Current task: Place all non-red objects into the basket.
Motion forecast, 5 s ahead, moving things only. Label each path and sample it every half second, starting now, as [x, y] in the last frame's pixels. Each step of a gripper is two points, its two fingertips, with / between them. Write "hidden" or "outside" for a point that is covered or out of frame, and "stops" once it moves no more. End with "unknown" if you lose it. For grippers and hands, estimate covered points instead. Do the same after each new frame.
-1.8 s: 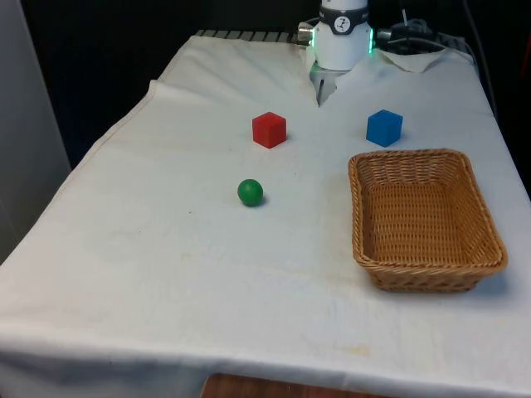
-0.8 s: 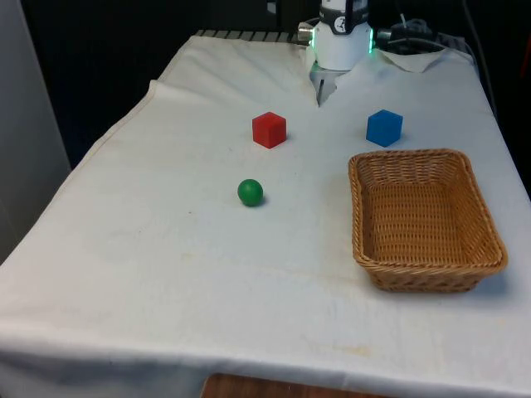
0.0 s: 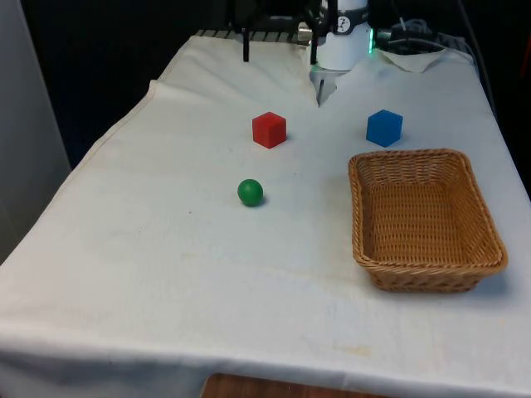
green ball: [251, 192] [251, 192] [251, 192] [251, 192] [251, 192] [251, 192] [251, 192] [251, 192] [250, 192] [241, 177] [245, 153]
black two-finger gripper: [246, 61]/[313, 64] [234, 85]/[298, 90] [222, 111]/[283, 116] [218, 137]/[277, 142] [220, 159]/[277, 164] [221, 172]/[276, 178] [222, 186]/[275, 191] [222, 190]/[276, 195] [235, 197]/[264, 199] [227, 182]/[256, 184] [230, 159]/[261, 160]

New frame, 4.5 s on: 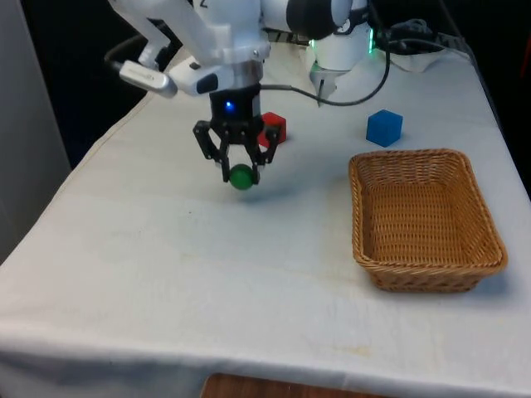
green ball: [241, 177] [245, 153] [249, 129] [263, 107] [295, 97] [332, 102] [374, 113] [408, 139] [420, 177] [419, 207] [412, 221]
black two-finger gripper: [227, 182]/[256, 184] [230, 159]/[261, 160] [233, 136]/[265, 137] [246, 114]/[280, 115] [277, 104]/[313, 104] [313, 109]/[351, 109] [355, 121]/[393, 119] [389, 147]/[428, 145] [401, 185]/[440, 183] [401, 214]/[438, 213] [393, 222]/[449, 220]

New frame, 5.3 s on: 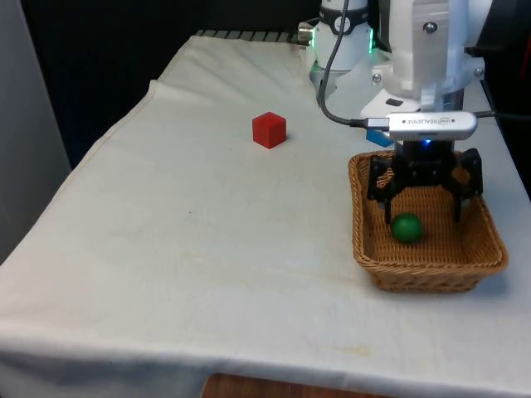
green ball: [407, 227] [402, 227] [383, 228] stops
black two-finger gripper: [387, 223]/[456, 221] [391, 211]/[462, 207] [395, 185]/[467, 180] [391, 149]/[462, 143] [387, 116]/[458, 108] [383, 89]/[453, 80] [377, 70]/[445, 62] [363, 64]/[429, 54] [357, 48]/[420, 40] [353, 38]/[414, 32] [349, 32]/[409, 28]

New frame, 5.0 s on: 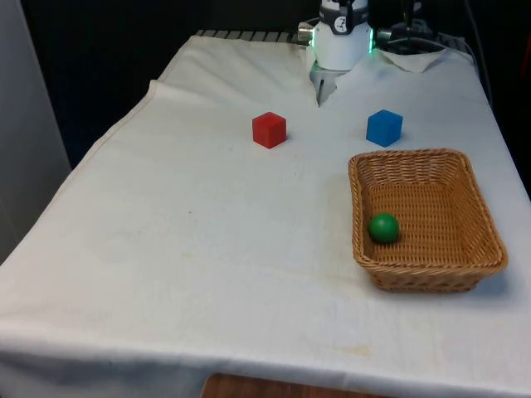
black two-finger gripper: [349, 32]/[409, 28] [349, 31]/[408, 29] [351, 32]/[409, 32] [353, 33]/[410, 35] [361, 41]/[415, 44] [368, 53]/[420, 56] [367, 75]/[416, 79] [365, 95]/[411, 101] [363, 108]/[407, 116] [362, 118]/[404, 129] [362, 122]/[401, 133]

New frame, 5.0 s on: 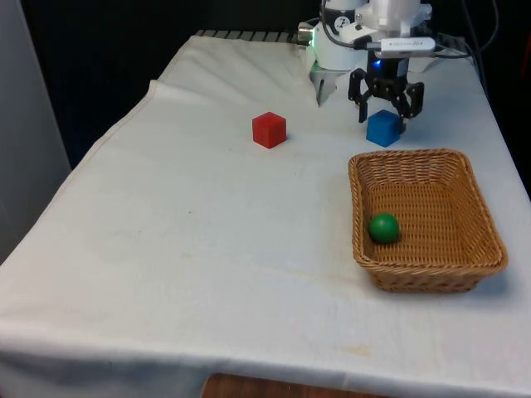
blue cube: [384, 128] [382, 127] [384, 112] [387, 93] [386, 79] [385, 69] [386, 65] [396, 69] [412, 76] [421, 94] [423, 114]
black two-finger gripper: [362, 122]/[401, 133] [368, 126]/[393, 135] [371, 110]/[397, 118] [372, 91]/[401, 98] [370, 79]/[401, 83] [368, 72]/[401, 72] [370, 69]/[404, 68] [379, 74]/[414, 71] [394, 82]/[430, 79] [402, 100]/[439, 97] [404, 121]/[442, 117]

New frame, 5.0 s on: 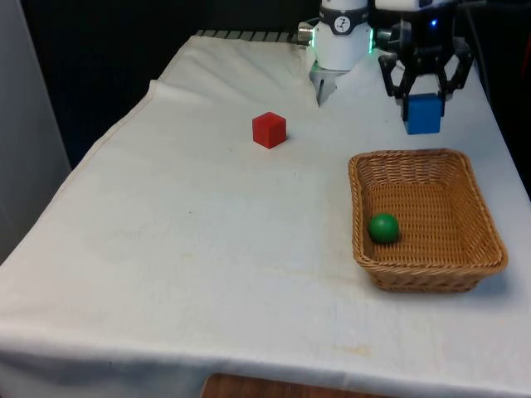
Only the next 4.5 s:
blue cube: [423, 114] [424, 138] [419, 160] [417, 181] [419, 195] [424, 197] stops
black two-finger gripper: [404, 121]/[442, 117] [404, 146]/[443, 143] [400, 166]/[438, 164] [397, 187]/[436, 186] [399, 201]/[438, 200] [393, 202]/[451, 201] [394, 194]/[458, 191] [392, 166]/[457, 165] [370, 144]/[436, 143] [340, 128]/[405, 126]

